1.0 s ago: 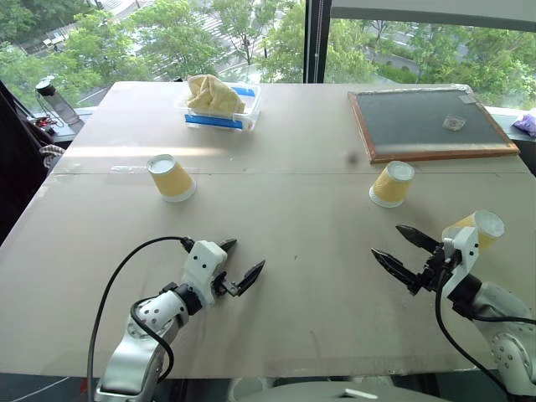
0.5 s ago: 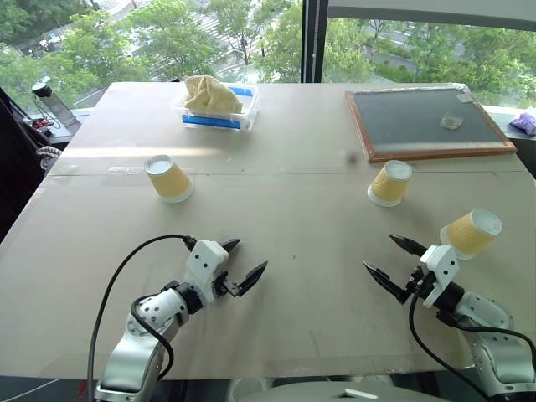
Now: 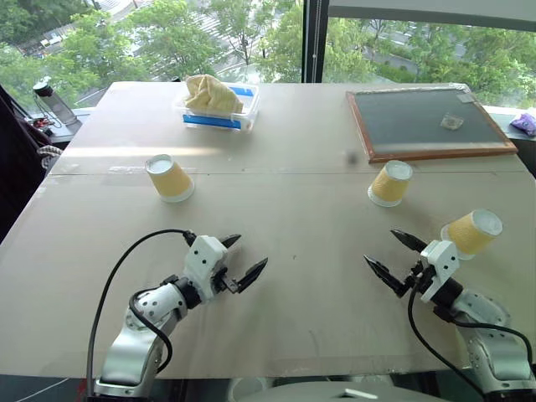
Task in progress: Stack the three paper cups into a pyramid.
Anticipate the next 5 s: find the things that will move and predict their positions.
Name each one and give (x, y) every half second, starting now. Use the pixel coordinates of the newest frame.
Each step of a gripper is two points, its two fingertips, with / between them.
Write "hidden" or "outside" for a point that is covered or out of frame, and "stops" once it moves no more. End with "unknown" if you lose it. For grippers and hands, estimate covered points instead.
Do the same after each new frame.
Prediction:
yellow paper cup: (390, 184) (390, 184) (386, 185) (351, 188) (285, 194) stops
yellow paper cup: (471, 234) (471, 234) (471, 234) (471, 234) (471, 234) (471, 234) (471, 234) (469, 232) (419, 217) (342, 195) (322, 192)
left gripper: (241, 234)/(268, 257) (260, 191)/(276, 228) (260, 187)/(273, 224) (234, 183)/(253, 218) (205, 199)/(227, 229) (247, 195)/(260, 234) (286, 193)/(290, 238) (287, 193)/(291, 238) (264, 195)/(275, 235) (234, 197)/(251, 230) (227, 194)/(247, 227)
right gripper: (390, 230)/(363, 255) (412, 162)/(374, 173) (405, 162)/(371, 170) (366, 167)/(338, 177) (303, 172)/(279, 190) (385, 181)/(352, 206) (516, 210)/(463, 212) (502, 214)/(458, 211) (441, 198)/(409, 201) (354, 174)/(329, 187) (333, 174)/(307, 189)

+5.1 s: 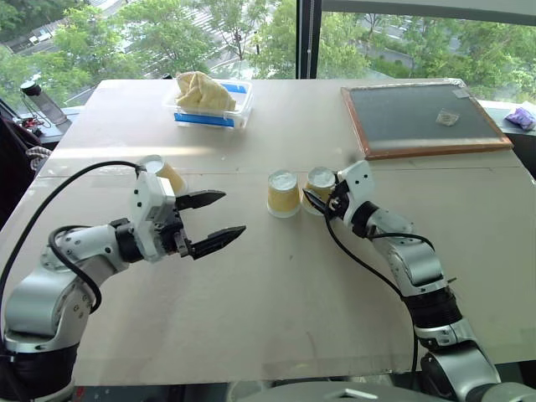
yellow paper cup: (169, 178) (169, 178) (169, 178) (169, 178) (169, 177) (190, 162) (273, 120) (297, 136) (316, 151) (316, 159) (314, 162)
left gripper: (226, 193)/(246, 227) (174, 179)/(207, 199) (123, 169)/(167, 175) (135, 166)/(176, 169) (146, 162)/(183, 164) (170, 149)/(200, 150) (261, 97)/(285, 114) (290, 111)/(309, 133) (314, 125)/(329, 150) (314, 132)/(329, 159) (312, 134)/(327, 169)
right gripper: (328, 174)/(302, 189) (349, 191)/(324, 218) (371, 206)/(349, 242) (375, 195)/(352, 234) (373, 193)/(350, 233) (382, 194)/(356, 233) (423, 203)/(391, 241) (448, 207)/(413, 248) (467, 210)/(429, 253) (460, 212)/(423, 254) (460, 213)/(423, 255)

